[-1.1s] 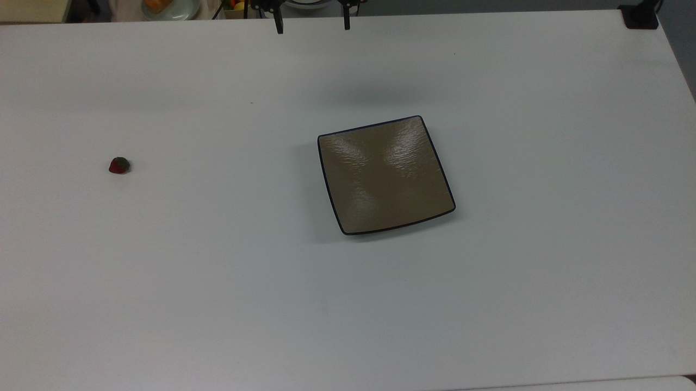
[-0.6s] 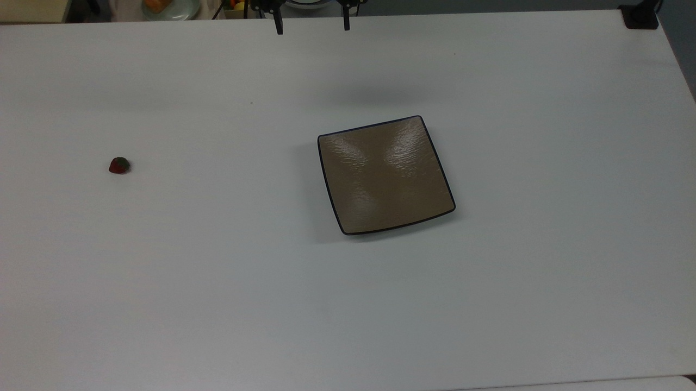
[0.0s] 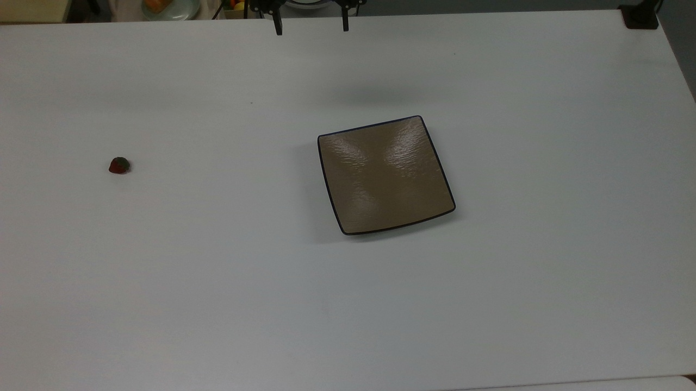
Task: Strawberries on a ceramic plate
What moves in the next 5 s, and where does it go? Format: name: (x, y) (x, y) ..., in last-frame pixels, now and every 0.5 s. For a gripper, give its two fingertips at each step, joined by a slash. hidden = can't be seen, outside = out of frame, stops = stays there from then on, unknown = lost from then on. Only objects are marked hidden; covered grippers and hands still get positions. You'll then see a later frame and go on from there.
red strawberry: (120, 165) (120, 165) (120, 165) (120, 165) (120, 165) (120, 165) (120, 164) (123, 156) (164, 120) (249, 108) (341, 128)
black two-finger gripper: (280, 35)/(346, 30) (210, 37)/(275, 37) (147, 70)/(208, 73) (106, 124)/(164, 126) (100, 156)/(154, 155) (99, 167)/(146, 166) (109, 169)/(136, 169) (114, 161)/(135, 159) (155, 126)/(178, 122) (240, 115)/(263, 110) (332, 135)/(354, 132)

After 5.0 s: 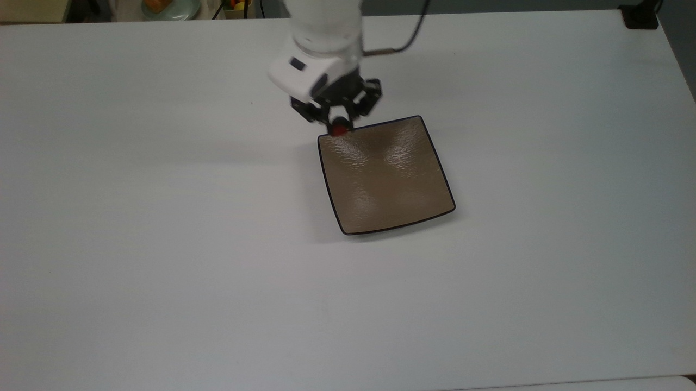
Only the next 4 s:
red strawberry: (339, 126) (372, 164) (384, 175) (389, 180) stops
black two-finger gripper: (329, 133)/(352, 129) (363, 170)/(385, 167) (372, 180)/(402, 177) (370, 180)/(416, 176) (355, 142)/(411, 135) (327, 68)/(389, 62) outside (276, 11)/(343, 7) (276, 21)/(345, 14)

